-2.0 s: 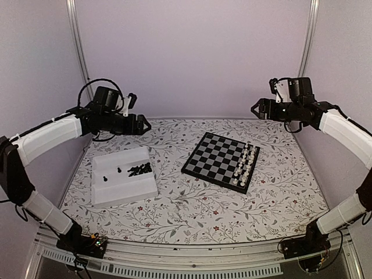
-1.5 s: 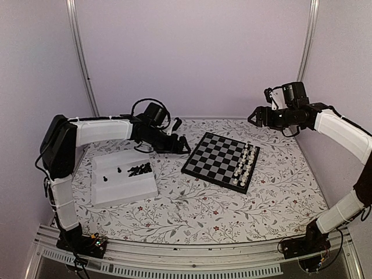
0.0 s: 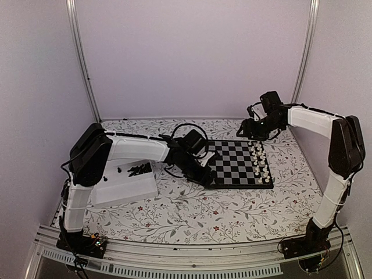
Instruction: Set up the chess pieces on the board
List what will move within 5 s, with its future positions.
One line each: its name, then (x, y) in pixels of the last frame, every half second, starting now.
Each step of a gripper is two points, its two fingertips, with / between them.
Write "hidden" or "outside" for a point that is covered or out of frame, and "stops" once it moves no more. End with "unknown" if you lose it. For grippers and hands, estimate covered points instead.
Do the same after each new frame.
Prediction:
black and grey chessboard: (237, 164) (237, 164) (237, 164) (236, 169) (235, 177) (233, 185) (230, 192) stops
white plastic tray: (123, 177) (123, 177) (123, 177) (123, 177) (123, 177) (123, 177) (123, 177) (123, 177) (126, 180) (131, 191) (138, 199)
robot's left gripper: (205, 182)/(217, 187) (187, 173)/(200, 179) (164, 177)/(179, 185) (151, 182)/(166, 190) (139, 177)/(155, 182) (130, 172)/(147, 174) (132, 176)/(148, 177) (142, 180)/(157, 180) (157, 195)/(171, 198) (162, 218)/(174, 225) (173, 234)/(184, 244)
robot's right gripper: (237, 135)/(249, 138) (229, 131)/(241, 134) (225, 129)/(236, 132) (225, 136)/(236, 139) (226, 148)/(238, 150) (219, 159)/(231, 158) (212, 165)/(225, 162) (212, 155)/(225, 153) (216, 154)/(229, 152) (217, 159)/(230, 157) (216, 159)/(229, 157)

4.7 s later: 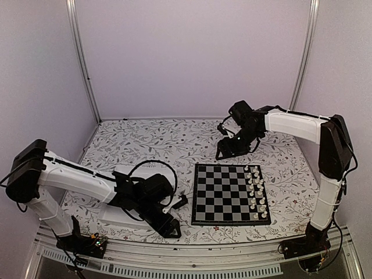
white plastic tray: (134, 197) (140, 201) stops
robot's left gripper: (169, 228)/(180, 237) (176, 214)/(188, 225) (125, 185)/(138, 189) (120, 191)/(128, 193) (120, 198)/(127, 199) (124, 198)/(126, 198) (164, 181)/(165, 182) (199, 207)/(200, 208) (208, 214)/(209, 215) (207, 215)/(209, 218) (206, 213)/(210, 220)
robot's right gripper: (216, 159)/(229, 157) (217, 158)/(230, 156) (224, 159)/(235, 157) (225, 154)/(236, 153) (225, 157)/(236, 155) (226, 162)/(237, 161) (229, 164)/(240, 163) (235, 171)/(247, 170) (241, 171)/(253, 171) stops

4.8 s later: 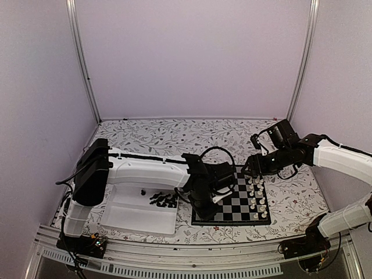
robot's left gripper: (206, 214)/(210, 220) (207, 208)/(213, 217) (157, 167)/(165, 171) (135, 184)/(143, 186) (137, 188)/(143, 189) (141, 185)/(147, 187) (140, 184)/(146, 185) (140, 189)/(147, 190) (144, 188)/(146, 189) (185, 184)/(187, 185) (205, 202)/(207, 204)
robot's right gripper: (242, 172)/(254, 171) (242, 172)/(254, 171) (239, 172)/(252, 172) (235, 169)/(248, 168) (234, 170)/(247, 169) (232, 169)/(245, 168) (230, 168)/(242, 167) (229, 167)/(241, 167) (232, 171)/(244, 171) (234, 172)/(246, 172) (241, 174)/(253, 174)

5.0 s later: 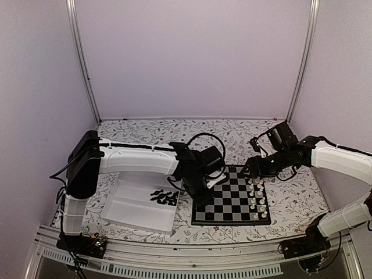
robot's left gripper: (206, 202)/(207, 204) (207, 206)/(209, 208) (207, 207)/(209, 210) (207, 208)/(210, 210) (205, 203)/(210, 210) (206, 181)/(213, 189) (164, 174)/(172, 179) (151, 188)/(158, 193) (151, 190)/(156, 195) (152, 190)/(156, 193) (151, 194)/(154, 196)

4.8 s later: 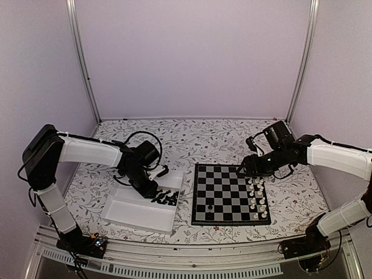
black rook: (157, 192) (157, 192) (160, 183) (185, 166) (195, 164) (197, 164) (200, 163) (204, 162) (194, 199) (196, 206) (199, 212)
robot's left gripper: (150, 194)/(154, 197) (153, 195)/(154, 196) (154, 189)/(155, 190) (183, 169)/(184, 170) (192, 170)/(193, 171) (193, 171)/(194, 172) (194, 170)/(195, 171) (190, 175)/(191, 176) (166, 178)/(168, 179) stops
robot's right gripper: (237, 173)/(249, 173) (236, 173)/(248, 173) (230, 165)/(241, 166) (206, 157)/(213, 160) (200, 153)/(205, 157) (199, 158)/(202, 161) (199, 159)/(200, 160) (203, 161)/(204, 162) (192, 204)/(193, 202) (196, 207)/(197, 205) (197, 213)/(198, 211)

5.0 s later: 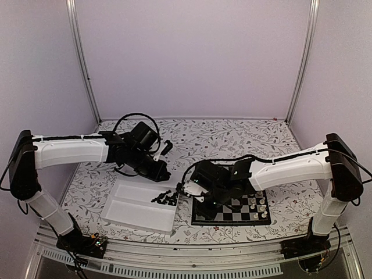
black chess piece: (173, 199) (173, 199) (173, 199) (177, 201) (181, 209) (181, 207) (183, 199) (184, 197) (184, 198) (183, 198) hidden
robot's left gripper: (166, 178)/(168, 178) (166, 178)/(168, 178) (168, 180)/(170, 180) (177, 195)/(178, 196) (179, 209)/(180, 209) (182, 208)/(182, 208) (187, 192)/(188, 193) (186, 182)/(189, 184) (190, 193)/(195, 197) (185, 192)/(190, 197) (178, 194)/(184, 199)
robot's right gripper: (197, 212)/(198, 211) (197, 215)/(198, 213) (195, 215)/(199, 208) (191, 200)/(194, 190) (189, 212)/(190, 197) (186, 214)/(187, 200) (209, 207)/(213, 194) (211, 197)/(217, 188) (214, 197)/(221, 187) stops

